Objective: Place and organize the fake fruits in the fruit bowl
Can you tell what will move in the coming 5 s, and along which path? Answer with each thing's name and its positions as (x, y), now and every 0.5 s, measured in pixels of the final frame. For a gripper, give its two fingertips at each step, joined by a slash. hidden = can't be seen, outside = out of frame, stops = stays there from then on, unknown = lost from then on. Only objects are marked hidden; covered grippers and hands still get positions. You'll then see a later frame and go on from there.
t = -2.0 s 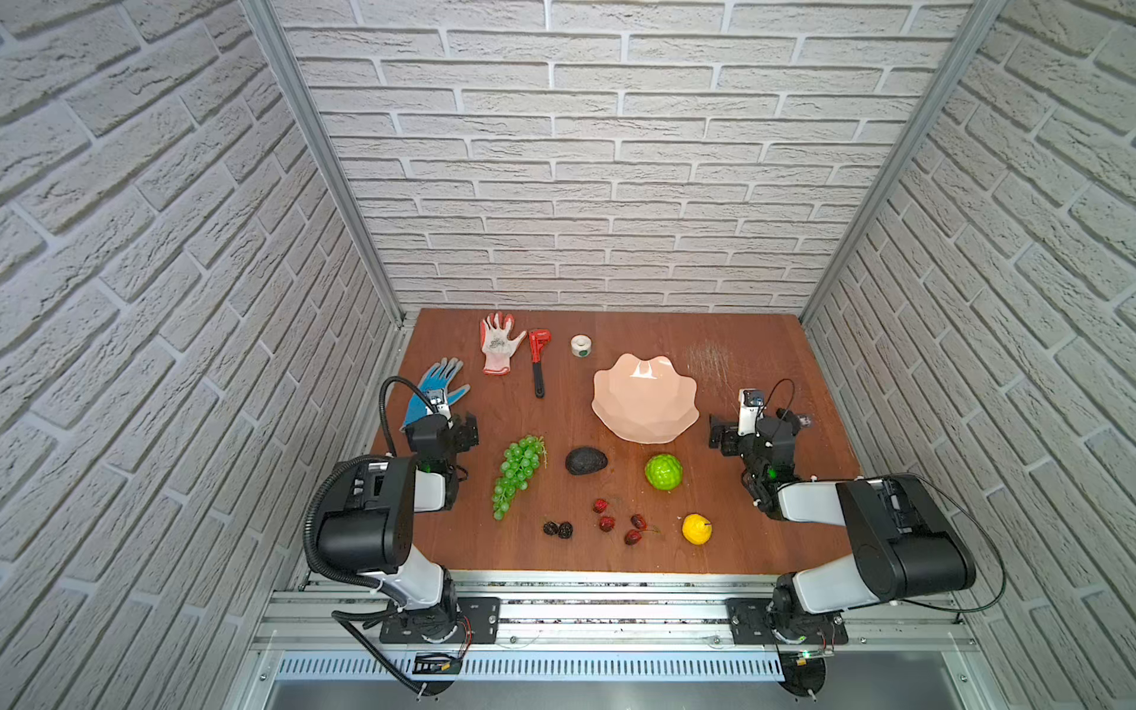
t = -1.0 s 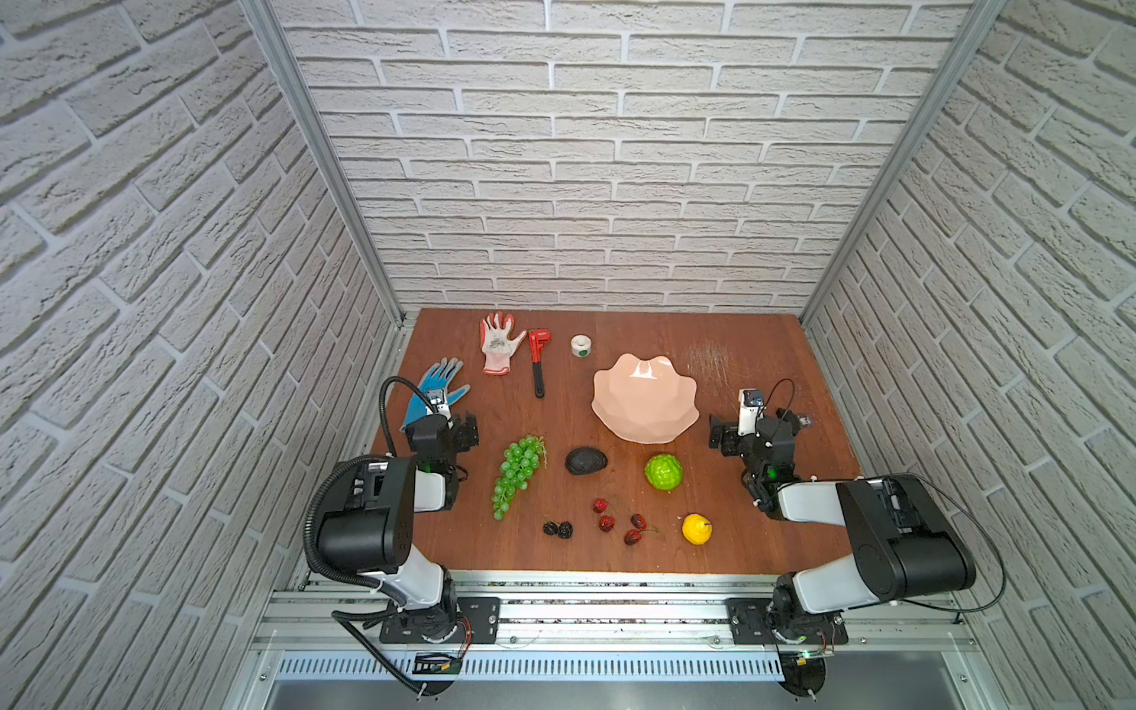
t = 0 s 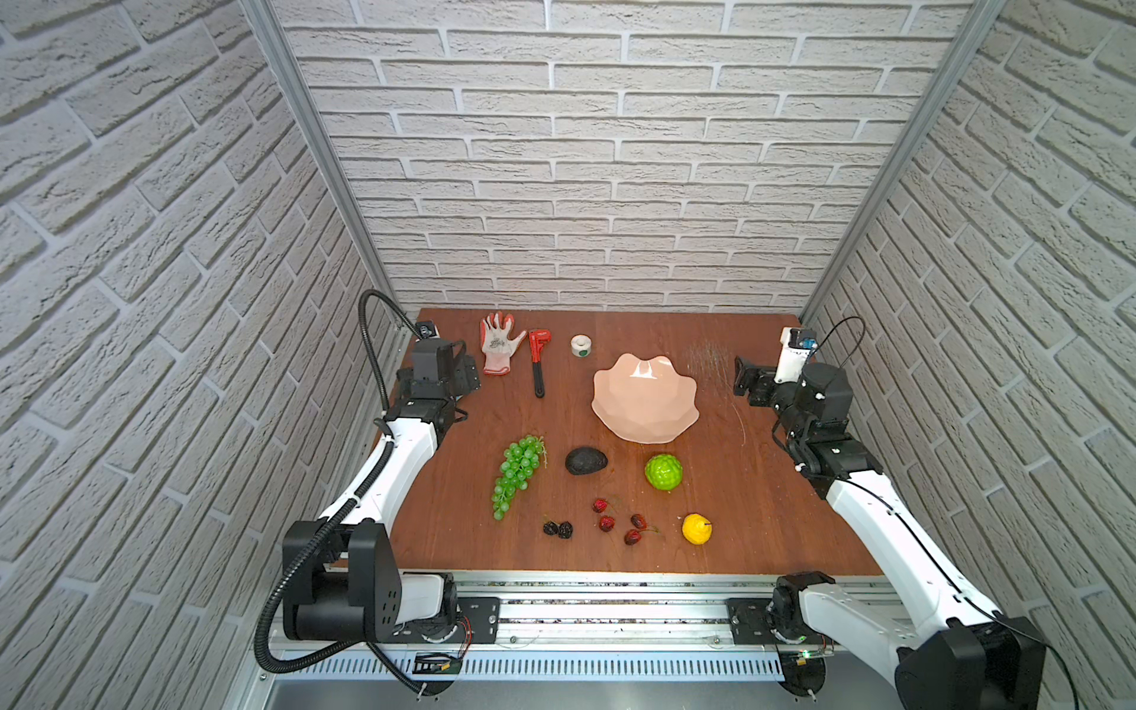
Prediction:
dark avocado: (586, 460) (586, 460) (586, 460) (586, 460) (586, 460) (586, 461) (583, 457) (610, 395) (625, 387) (630, 392) (632, 392)
robot's left gripper: (418, 376)/(462, 361) (504, 431)/(543, 430) (562, 442)/(597, 450) (572, 445)/(605, 459) (577, 450)/(604, 463) (576, 459)/(601, 471) (576, 463)/(595, 471) (602, 392)/(622, 401) (621, 381)/(637, 392) stops
robot's right gripper: (736, 356)/(780, 359) (658, 405)/(693, 396) (652, 438)/(685, 428) (661, 454)/(694, 444) (662, 456)/(696, 447) stops

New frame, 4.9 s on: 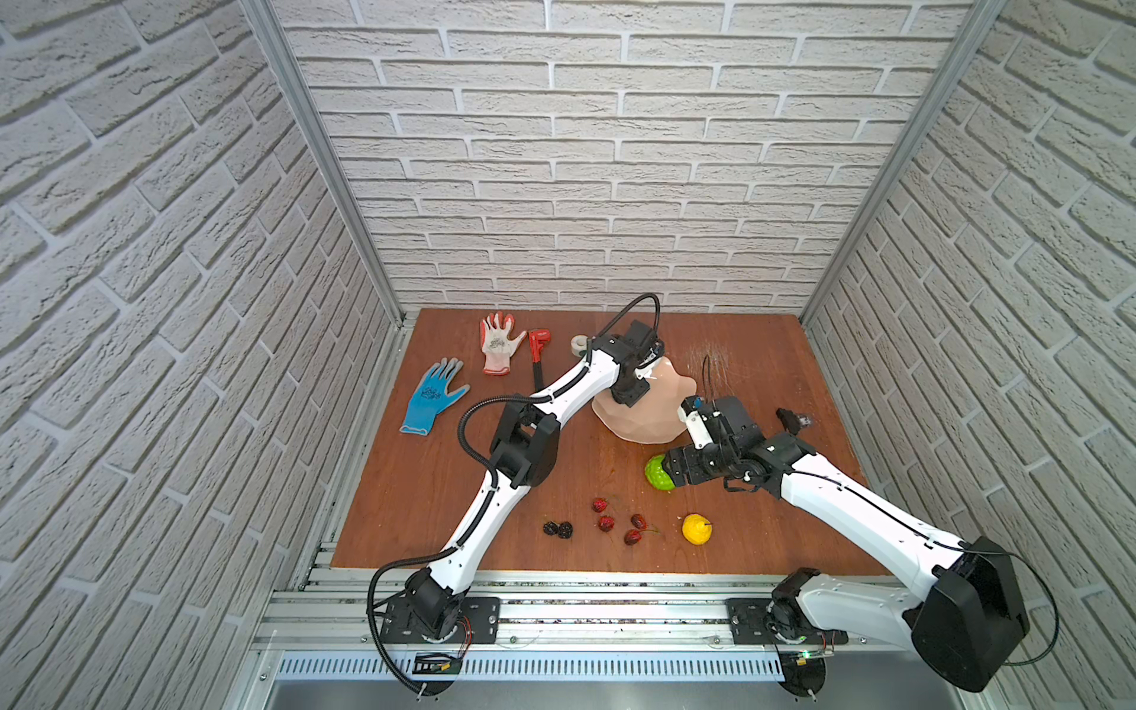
bumpy round green fruit: (662, 472) (662, 472) (662, 472) (662, 472) (662, 472) (664, 472) (664, 474) (663, 456) (662, 418) (662, 405) (661, 402)
robot's left gripper: (623, 385)/(639, 397) (623, 386)/(642, 400) (624, 385)/(648, 401) (612, 376)/(641, 390) (568, 409)/(601, 414) (545, 398)/(579, 398) (539, 395)/(574, 395) (531, 398)/(566, 398) (519, 398)/(554, 396) (512, 400)/(548, 397) (510, 402)/(546, 399)
robot's right gripper: (663, 463)/(699, 453) (662, 465)/(697, 454) (660, 462)/(695, 451) (653, 467)/(687, 454) (648, 480)/(683, 464) (641, 473)/(675, 458) (642, 473)/(670, 462) (653, 478)/(681, 467) (641, 417)/(670, 406) (641, 396)/(669, 387) (641, 402)/(668, 392)

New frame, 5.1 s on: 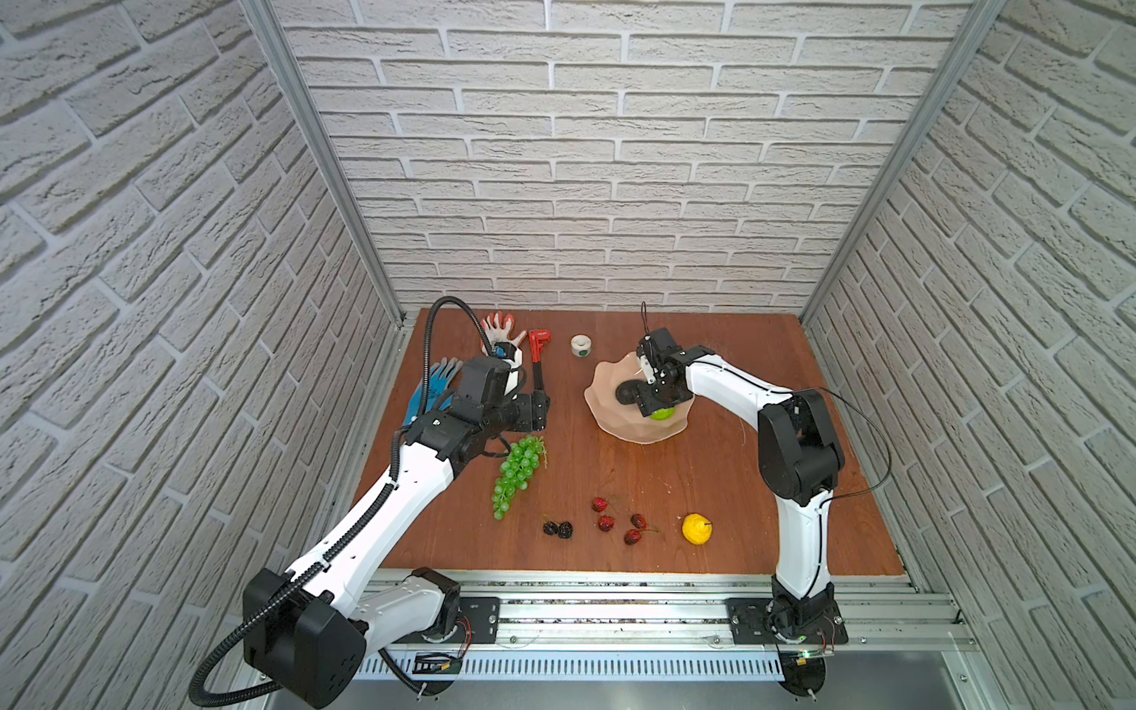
robot's left gripper: (510, 402)/(546, 399) (509, 403)/(546, 400) (508, 405)/(546, 402) (515, 412)/(552, 409) (564, 435)/(596, 439) (605, 491)/(634, 508) (671, 507)/(700, 536) (690, 513)/(715, 545) (691, 516)/(711, 545) (691, 521)/(705, 542) (675, 482)/(692, 499)
robot's right gripper: (642, 404)/(668, 393) (639, 400)/(665, 390) (639, 401)/(666, 389) (636, 392)/(670, 378) (644, 385)/(678, 374) (673, 444)/(707, 435) (706, 428)/(748, 427) (732, 408)/(772, 418) (730, 410)/(769, 420) stops

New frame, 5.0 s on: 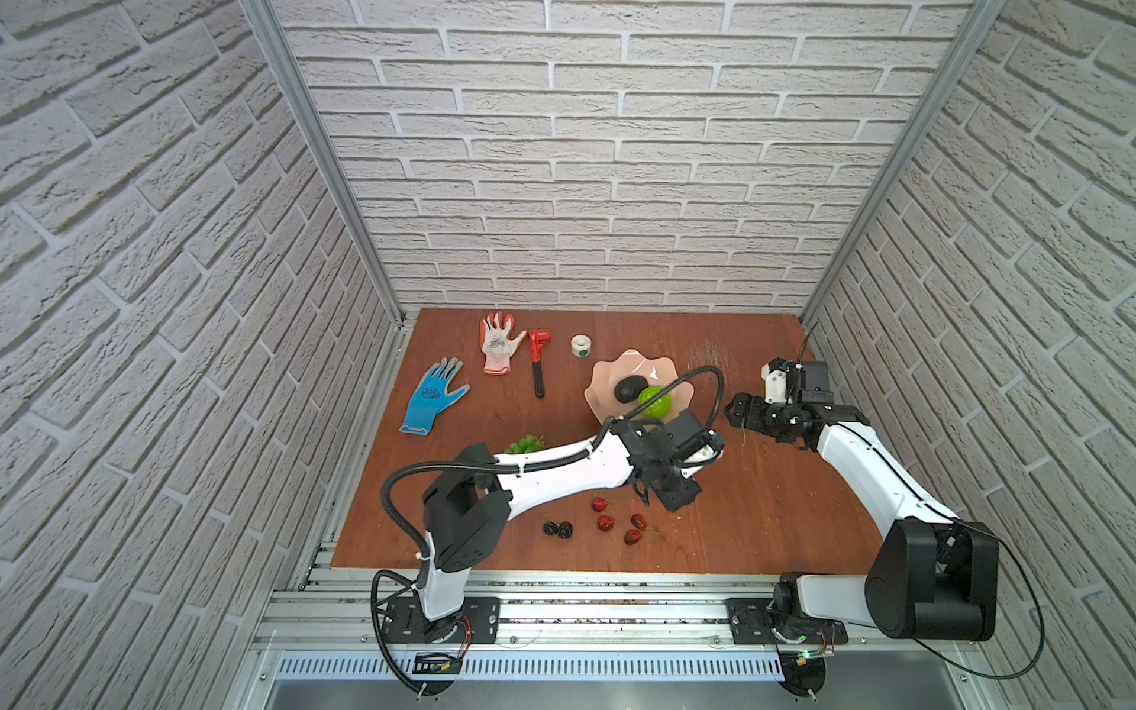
robot's left gripper: (675, 482)/(692, 499) (624, 397)/(644, 405) (616, 397)/(634, 404) (611, 397)/(628, 406) (608, 394)/(631, 406) (606, 373)/(633, 387) (550, 402)/(579, 410) (540, 425)/(559, 431) (547, 431)/(564, 439) (537, 436)/(555, 444) (537, 444)/(549, 448)
robot's right gripper: (726, 407)/(761, 417) (688, 386)/(724, 387) (678, 390)/(714, 388) (671, 394)/(705, 393) (667, 396)/(701, 394) (667, 392)/(701, 389) (648, 400)/(682, 393) (616, 401)/(646, 393) (622, 419)/(651, 411) stops

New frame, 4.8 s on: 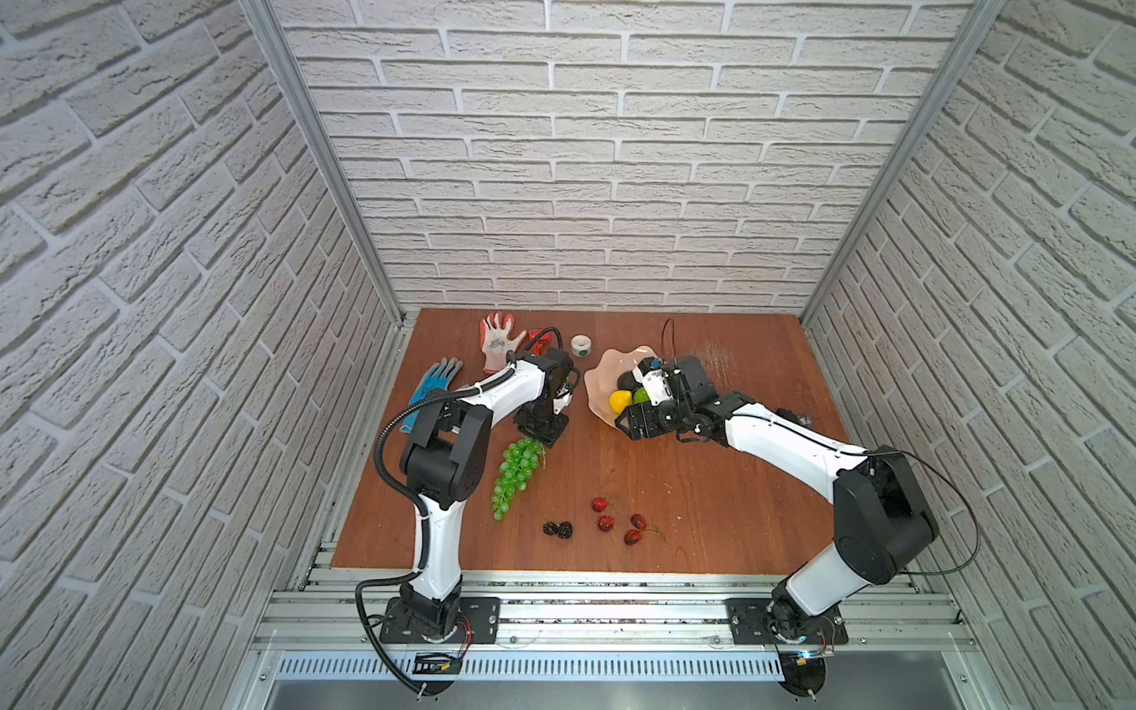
robot's left gripper: (536, 440)/(551, 446) (539, 447)/(544, 449) (536, 443)/(550, 449) (537, 446)/(553, 456) (540, 454)/(556, 461) (535, 457)/(552, 460) (536, 455)/(549, 456) (534, 461)/(550, 460) (538, 462)/(547, 460) (538, 463)/(538, 463) (540, 441)/(540, 441)

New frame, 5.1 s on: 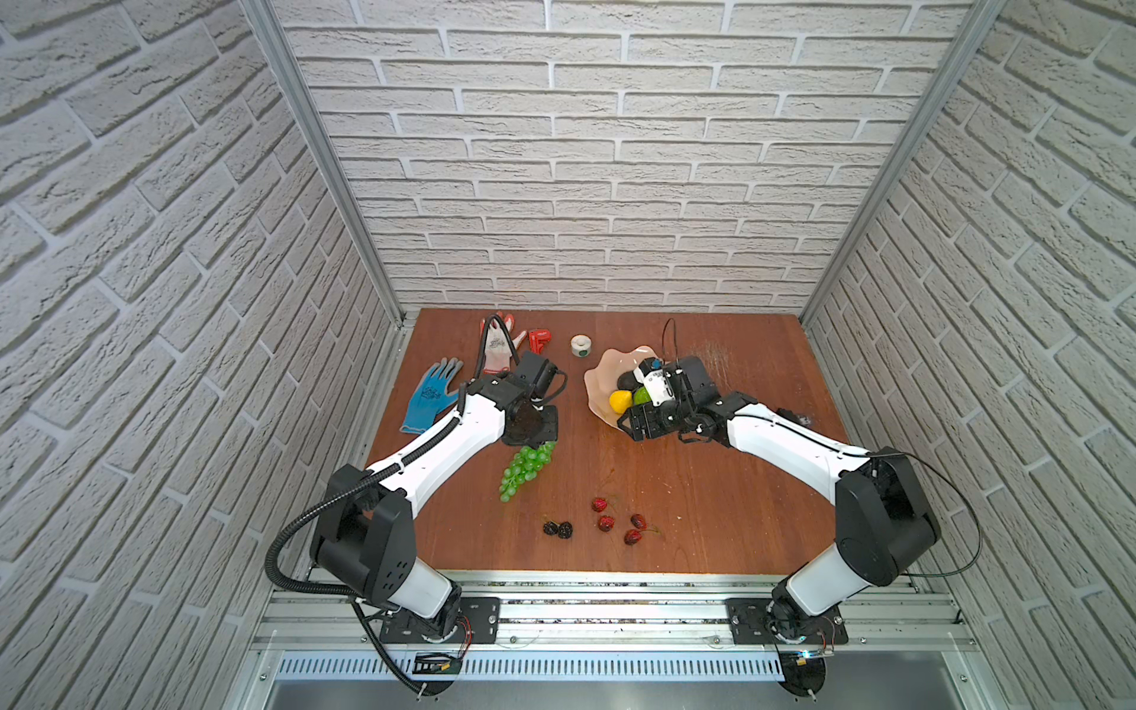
green grape bunch: (527, 465) (559, 410) (591, 383) (618, 373) (633, 386) (638, 393) (621, 397) (617, 394) stops
robot's left gripper: (541, 435)/(542, 435) (561, 389)/(561, 389) (601, 347)/(601, 347) (625, 349)/(625, 349) (641, 362)/(641, 362) (647, 372)/(648, 372) (623, 371)/(623, 371) (614, 368)/(614, 368) (612, 366)/(612, 366) (615, 369)/(615, 369) (606, 366)/(625, 362)
robot's right gripper: (619, 420)/(647, 412) (629, 410)/(658, 403) (657, 399)/(686, 398) stops

